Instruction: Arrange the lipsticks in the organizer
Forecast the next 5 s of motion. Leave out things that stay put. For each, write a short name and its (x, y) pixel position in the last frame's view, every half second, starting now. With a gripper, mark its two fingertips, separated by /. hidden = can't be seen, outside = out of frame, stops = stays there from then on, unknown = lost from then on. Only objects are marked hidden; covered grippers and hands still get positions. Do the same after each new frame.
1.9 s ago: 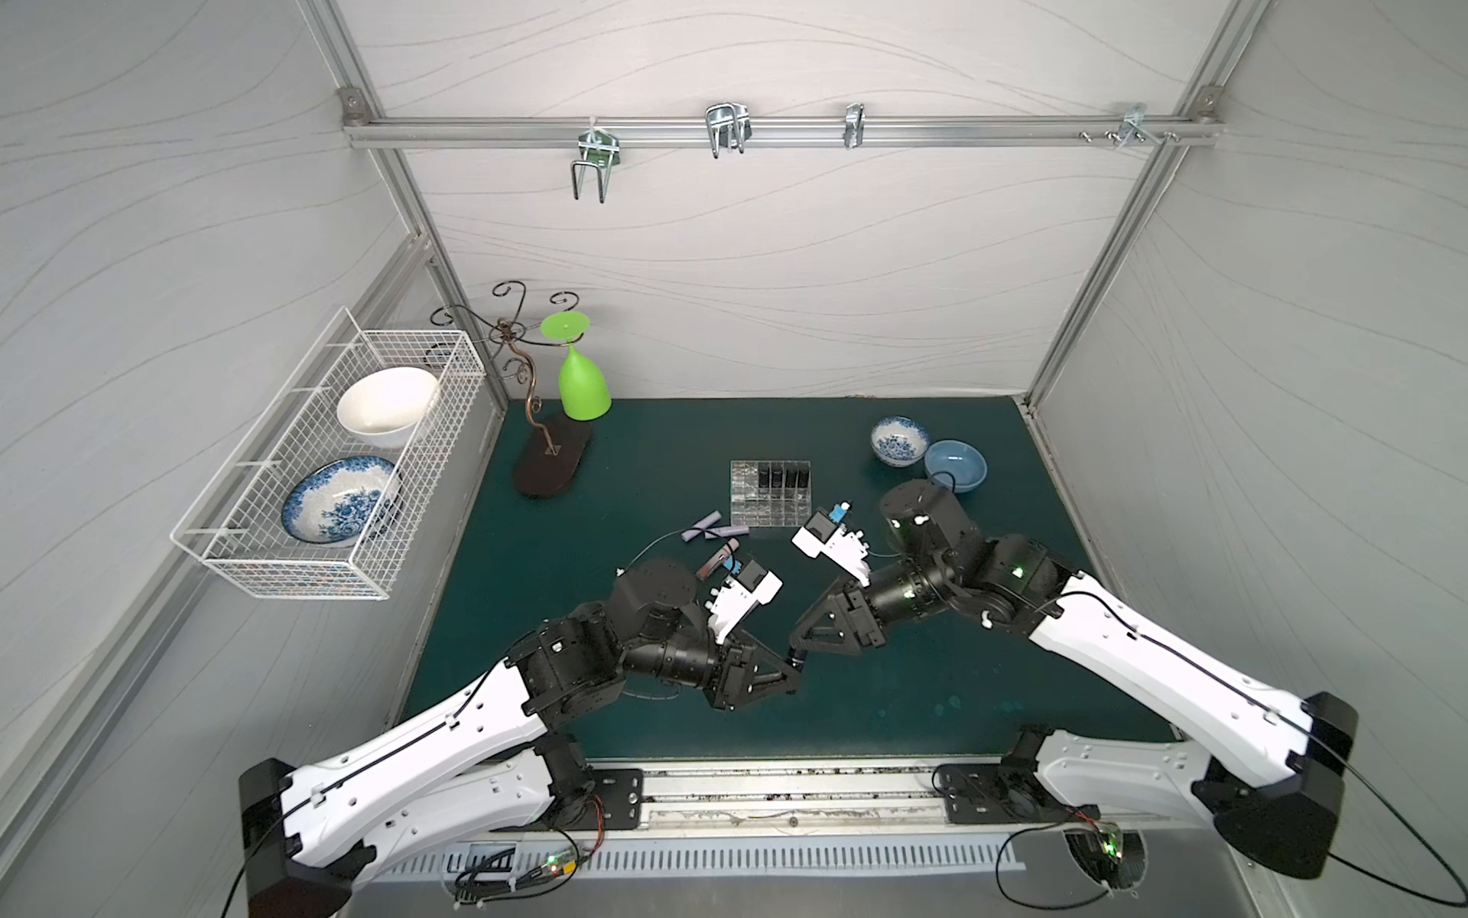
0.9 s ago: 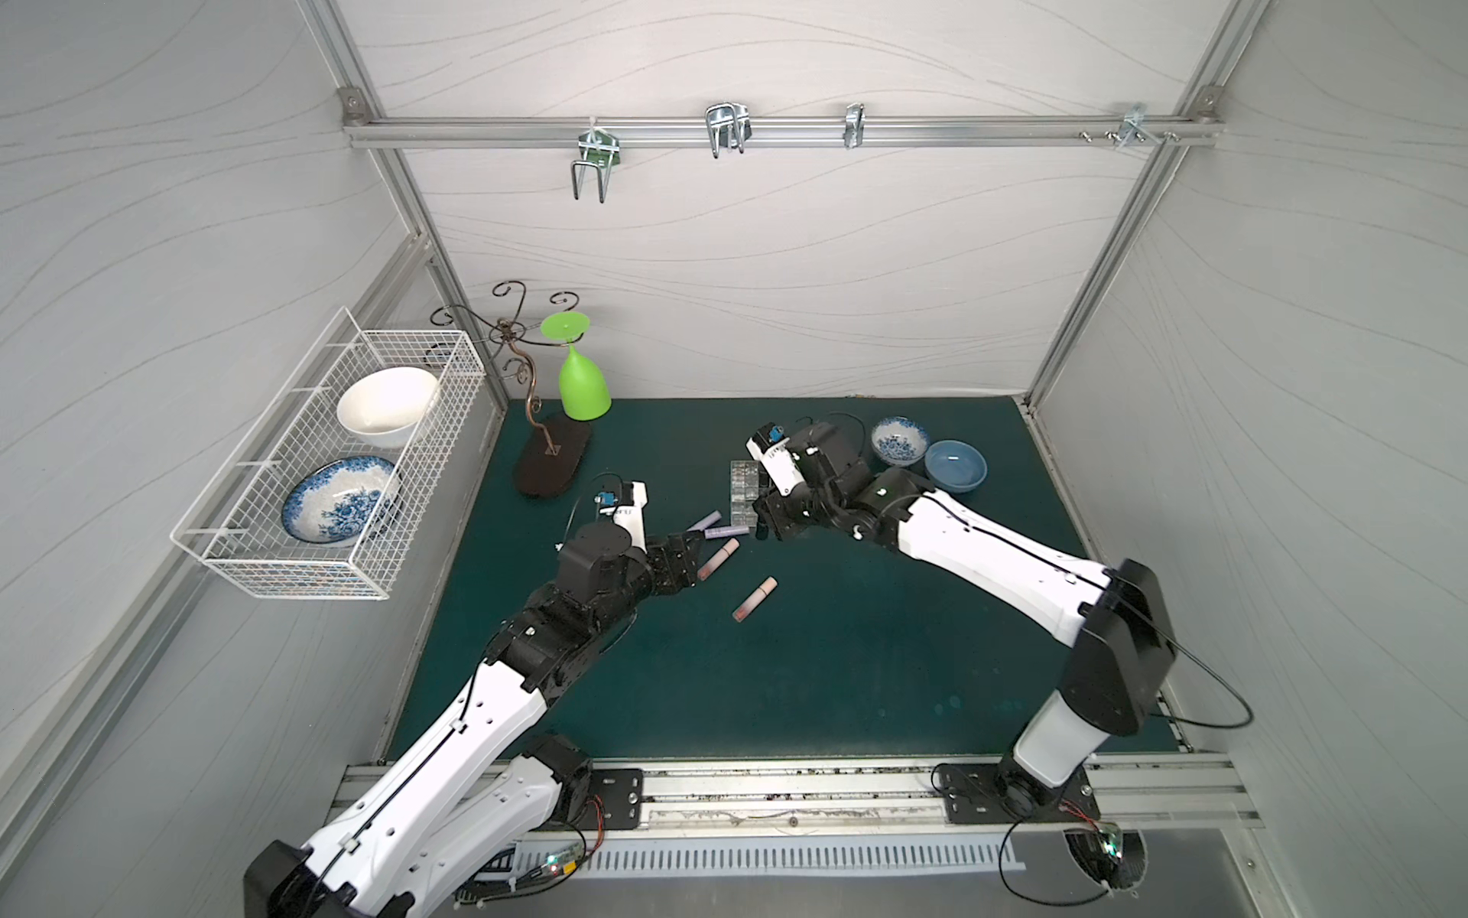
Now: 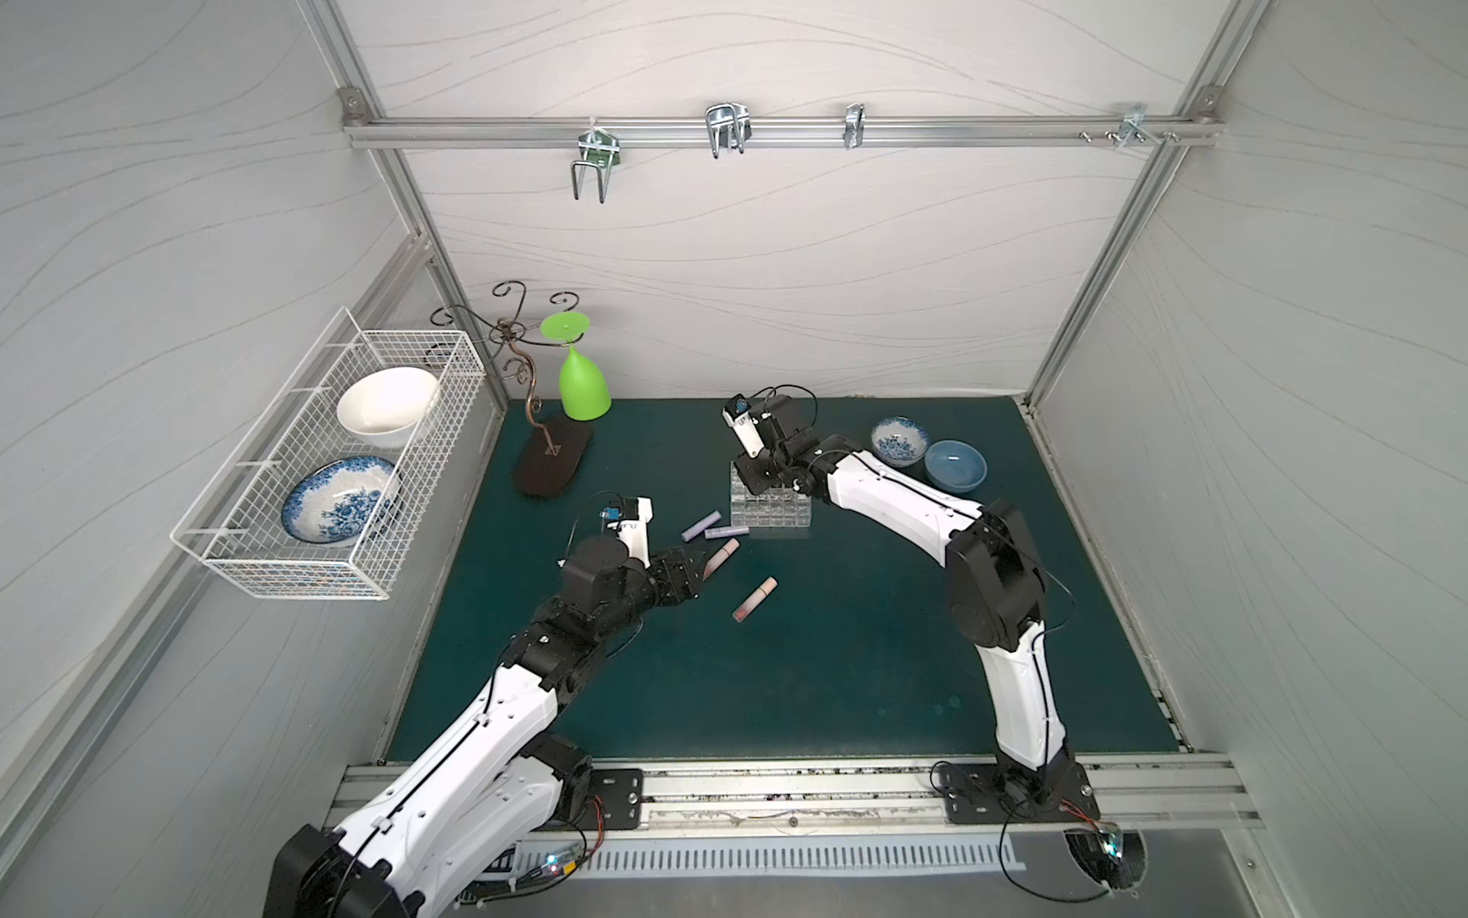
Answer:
peach-pink lipstick: (755, 599) (755, 599) (755, 599) (755, 599) (755, 599) (755, 599) hidden hidden (793, 577) (791, 588) (789, 594)
left gripper: (697, 594)/(702, 562) (700, 595)/(705, 563) (703, 596)/(708, 564) (715, 597)/(719, 565) (750, 620)/(763, 584) (752, 622)/(768, 590) (752, 620)/(762, 602) (754, 620)/(763, 609) (782, 609)/(786, 598) (781, 619)/(784, 607) (772, 642)/(784, 613)
right gripper: (750, 487)/(750, 475) (750, 485)/(750, 473) (750, 482)/(750, 471) (756, 499)/(746, 473) (827, 554)/(814, 522) (854, 566)/(840, 534) (856, 567)/(840, 535) (847, 566)/(835, 538) (821, 574)/(817, 558) (804, 575)/(801, 562) (794, 574)/(791, 565)

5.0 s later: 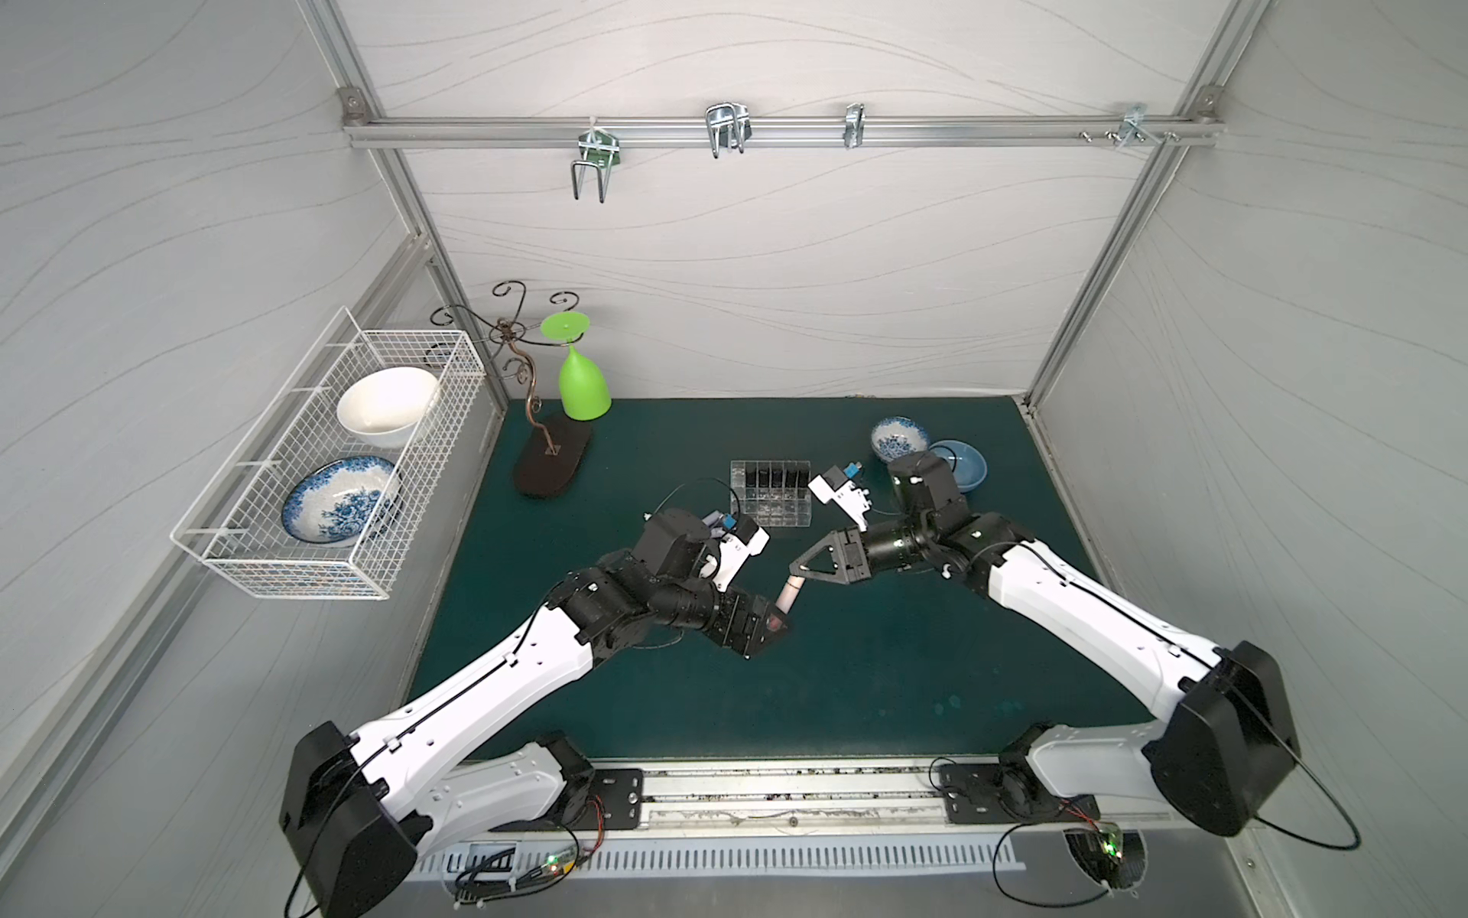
peach-pink lipstick: (789, 594) (805, 526) (812, 496) stops
left gripper: (771, 645)/(784, 613) (727, 631)/(739, 585) (718, 624)/(727, 578) (721, 624)/(730, 578) (723, 624)/(732, 578) (726, 624)/(733, 578) (727, 624)/(735, 578) (730, 610)/(740, 570) (734, 594)/(746, 559) stops
right gripper: (794, 574)/(791, 565) (810, 512)/(807, 500) (814, 491)/(812, 480) (812, 487)/(810, 475) (811, 488)/(808, 474) (809, 495)/(799, 472) (816, 509)/(804, 480) (840, 522)/(829, 489) (853, 526)/(842, 491) stops

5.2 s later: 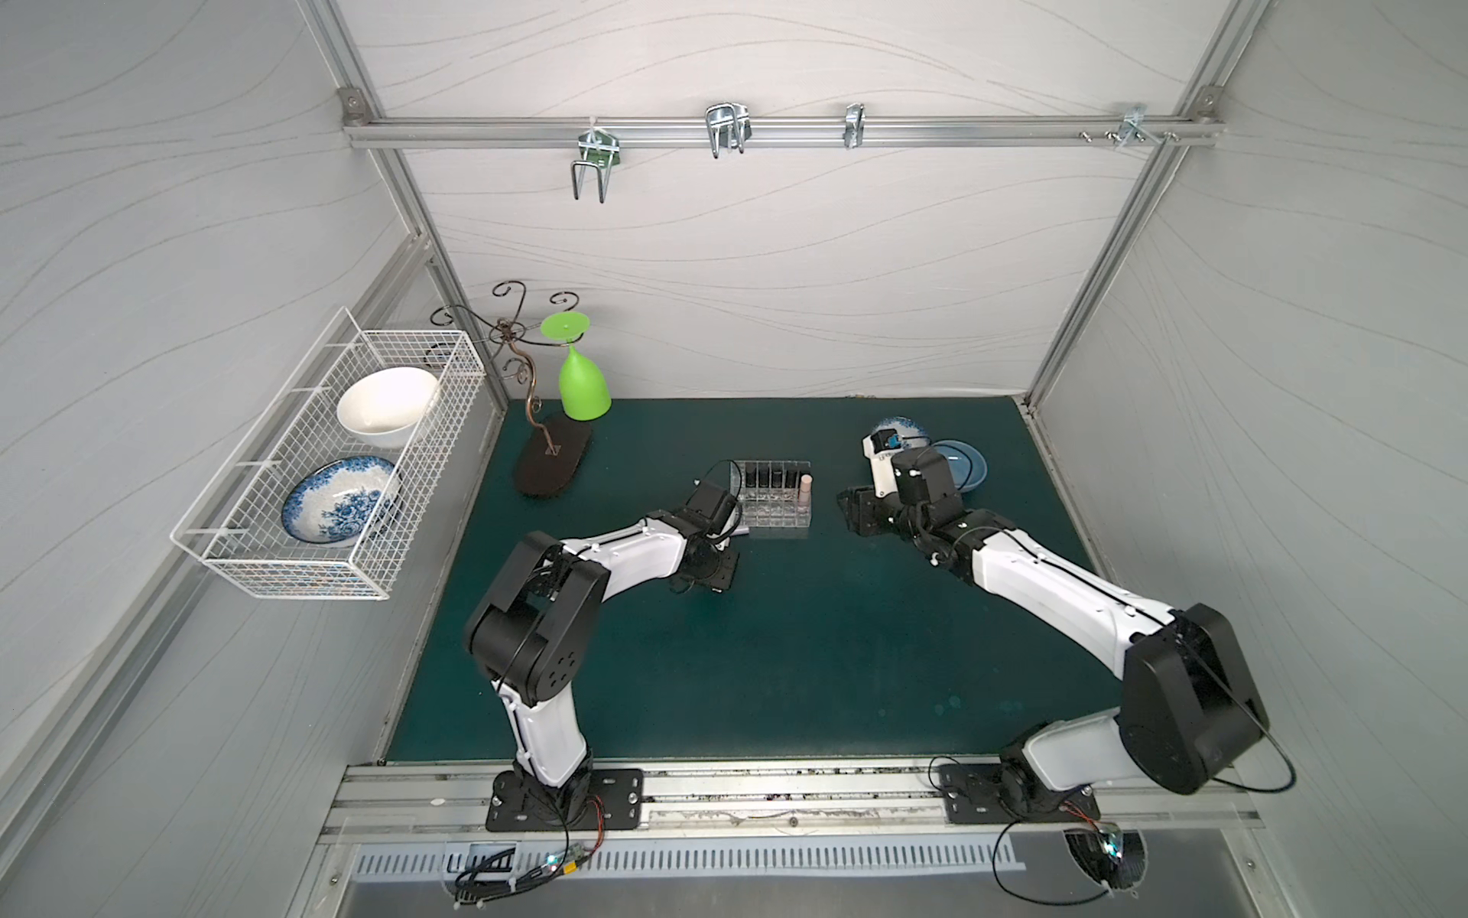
pink lipstick: hidden hidden hidden hidden (759, 558) (776, 565) (779, 562) (782, 544) (797, 504) (792, 492) (791, 490)
left gripper: (723, 588)/(732, 565) (731, 584)/(738, 567) (739, 581)/(744, 569) (745, 582)/(749, 570) (749, 583)/(754, 571) (768, 588)/(773, 577) (771, 592)/(778, 576) (755, 607)/(771, 570) (726, 603)/(742, 555) (723, 601)/(736, 555) (714, 585)/(724, 543)
right gripper: (851, 530)/(840, 496) (847, 533)/(833, 502) (843, 536)/(827, 508) (841, 534)/(827, 509) (840, 531)/(828, 507) (799, 547)/(791, 529) (785, 544)/(783, 535) (789, 529)/(787, 520) (799, 496)/(795, 485) (792, 489)/(788, 477) (806, 505)/(799, 486)

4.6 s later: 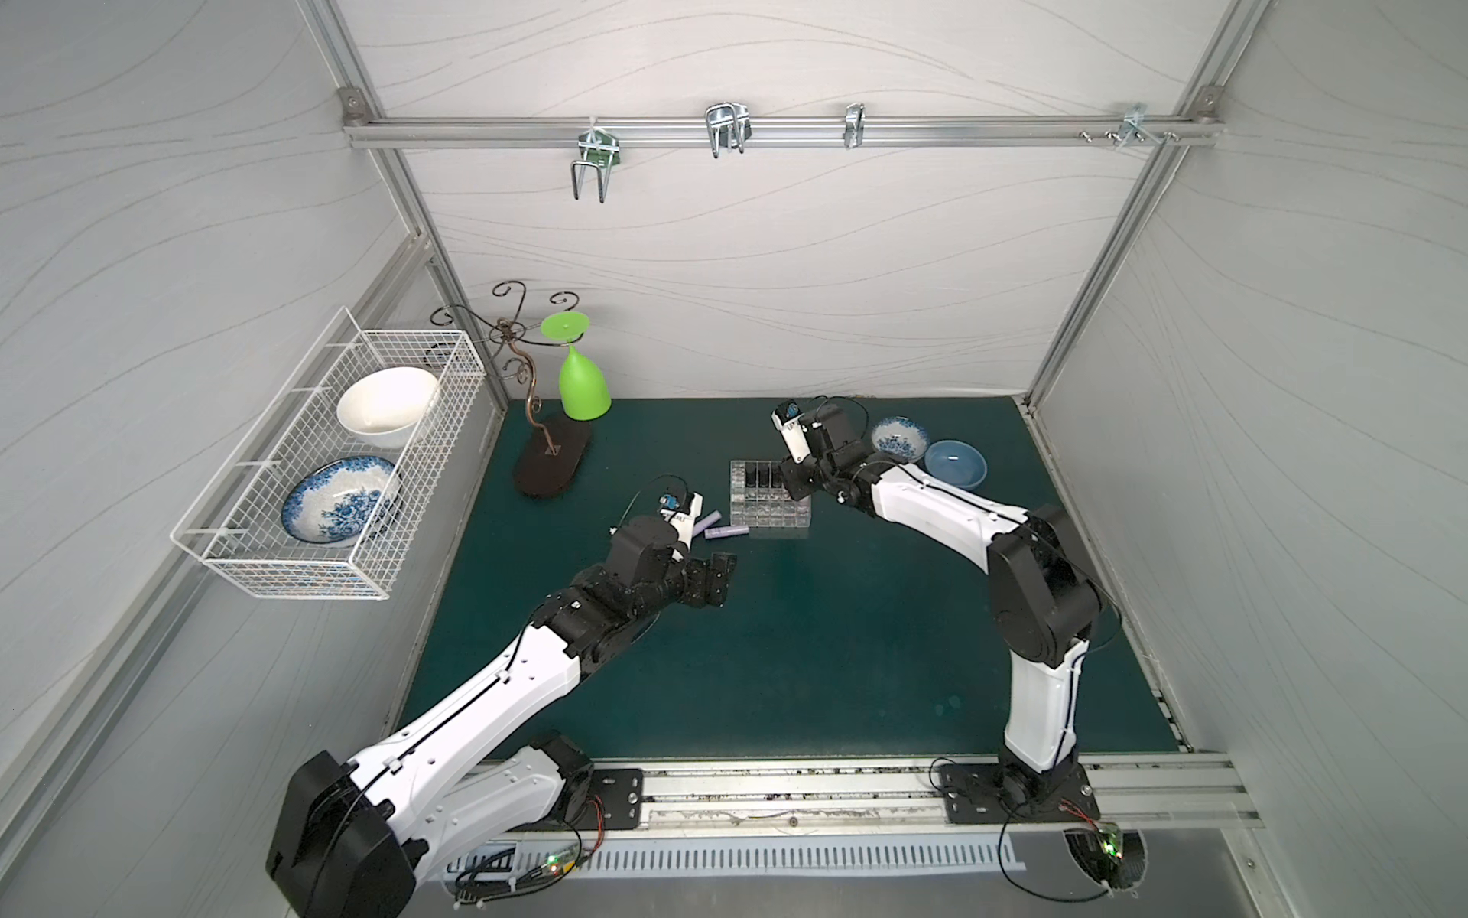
lavender lipstick: (700, 526) (700, 526) (700, 526) (700, 526) (700, 526) (700, 526) hidden hidden (725, 491) (732, 498) (745, 511)
left gripper: (723, 601)/(736, 555) (712, 582)/(723, 542) (702, 563)/(709, 528) (695, 550)/(699, 518) (695, 546)/(699, 516) (695, 543)/(698, 515) (696, 535)/(697, 517) (697, 529)/(697, 517) (711, 524)/(711, 513) (729, 526)/(729, 515) (740, 536)/(740, 525)
right gripper: (791, 489)/(787, 477) (809, 508)/(801, 488) (826, 527)/(816, 498) (837, 540)/(825, 505) (835, 542)/(824, 507) (833, 543)/(822, 509) (833, 544)/(821, 509) (831, 544)/(820, 509) (834, 517)/(826, 483) (824, 496)/(820, 466) (799, 501)/(795, 478)

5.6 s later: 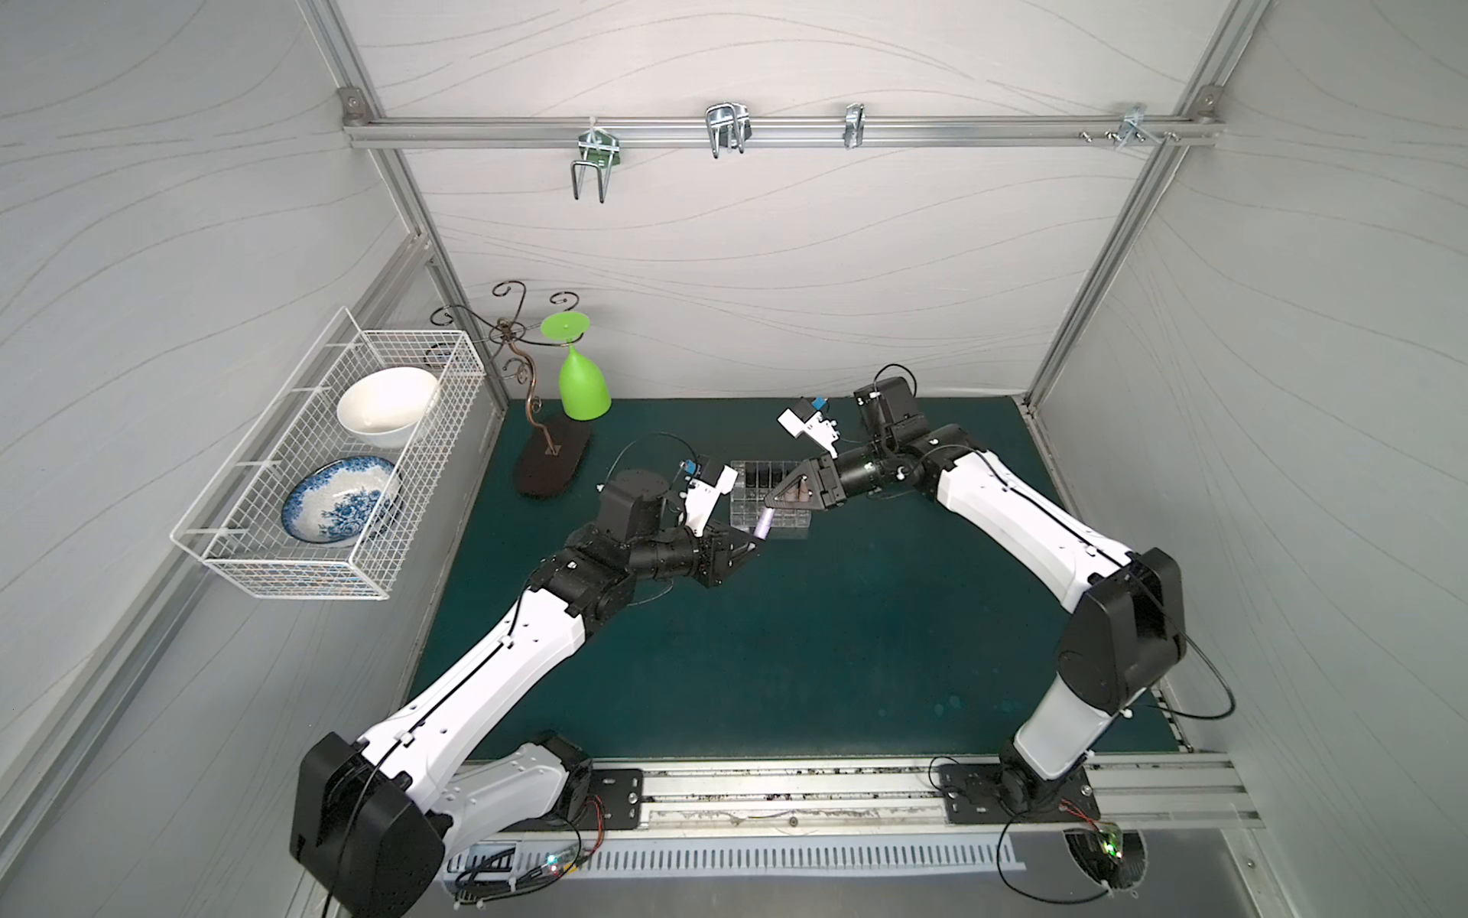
lavender lipstick: (762, 528) (770, 520) (778, 514) hidden hidden hidden hidden hidden hidden (778, 491) (778, 491)
left gripper: (755, 549)/(755, 537) (742, 554)/(750, 528) (728, 559)/(741, 522) (713, 565)/(723, 528) (714, 565)/(724, 528) (715, 565)/(725, 528) (716, 565)/(725, 528) (716, 565)/(725, 528) (716, 565)/(725, 528) (720, 571)/(729, 535) (727, 560)/(741, 528)
right gripper: (768, 507)/(764, 493) (776, 500)/(773, 488) (781, 493)/(778, 484) (777, 493)/(772, 482) (774, 491)/(770, 480) (771, 489)/(767, 478) (775, 491)/(771, 480) (775, 491)/(771, 480) (775, 498)/(766, 480) (791, 509)/(775, 477) (846, 558)/(833, 523)

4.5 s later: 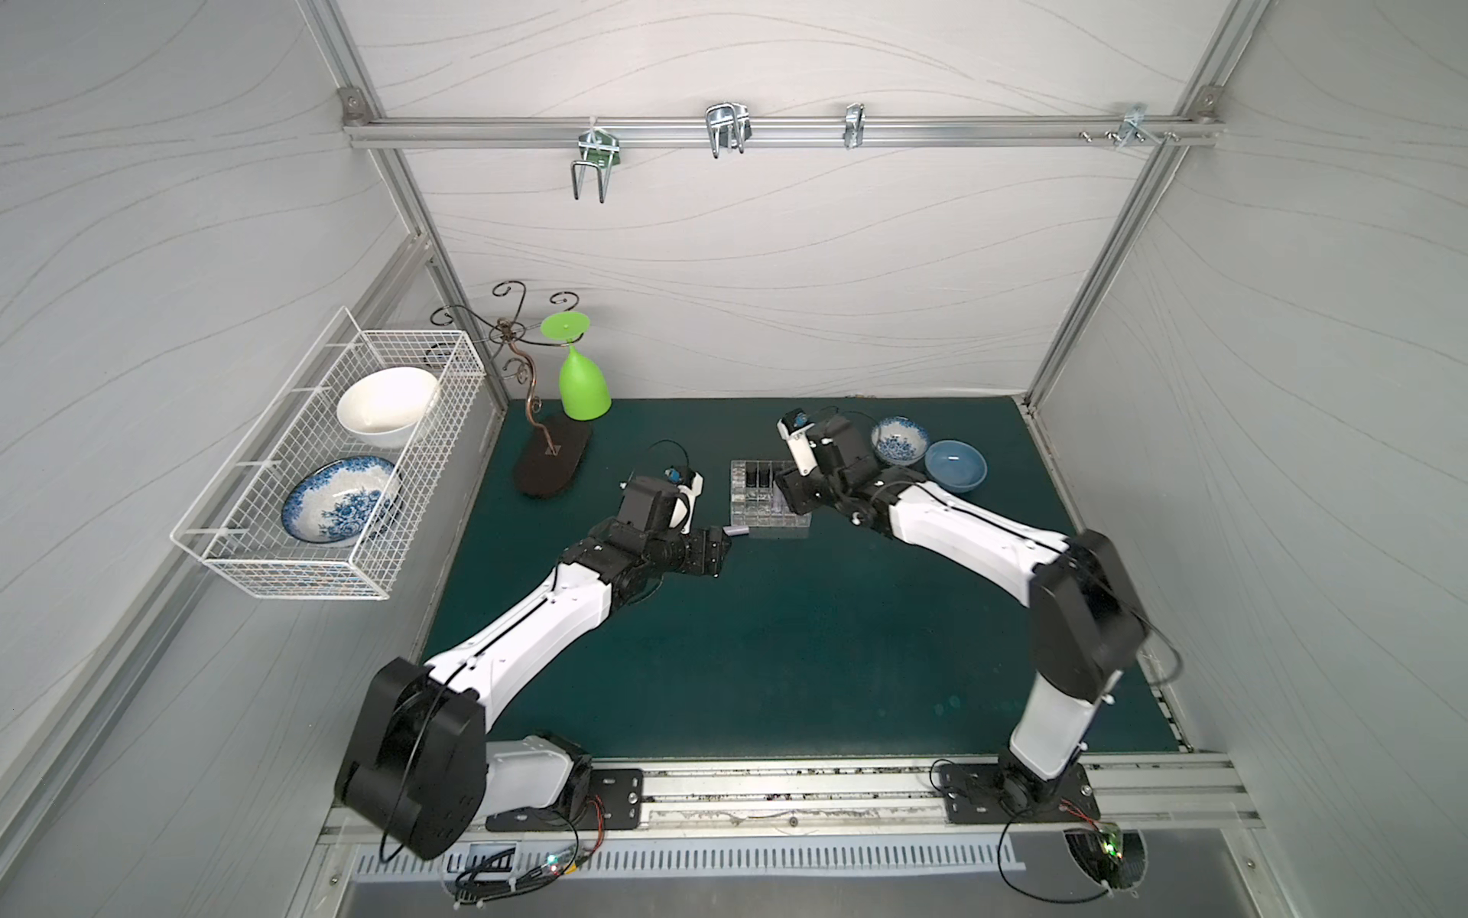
lavender lipstick: (725, 532) (725, 532) hidden hidden hidden hidden (764, 542) (780, 537) (790, 544) stops
left gripper: (720, 571)/(729, 535) (727, 560)/(741, 528) (731, 550)/(747, 522) (732, 551)/(743, 535) (736, 557)/(746, 544) (745, 571)/(753, 560) (751, 573)/(757, 562) (771, 564)/(774, 552) (781, 570)/(784, 558) (778, 584)/(787, 565) (768, 594)/(786, 565)
right gripper: (791, 509)/(775, 477) (846, 558)/(833, 523) (848, 560)/(834, 525) (849, 560)/(835, 526) (849, 558)/(835, 524) (849, 558)/(835, 523) (841, 542)/(826, 513) (815, 533)/(806, 515) (798, 542)/(793, 530) (796, 539)/(792, 529) (797, 528)/(795, 519)

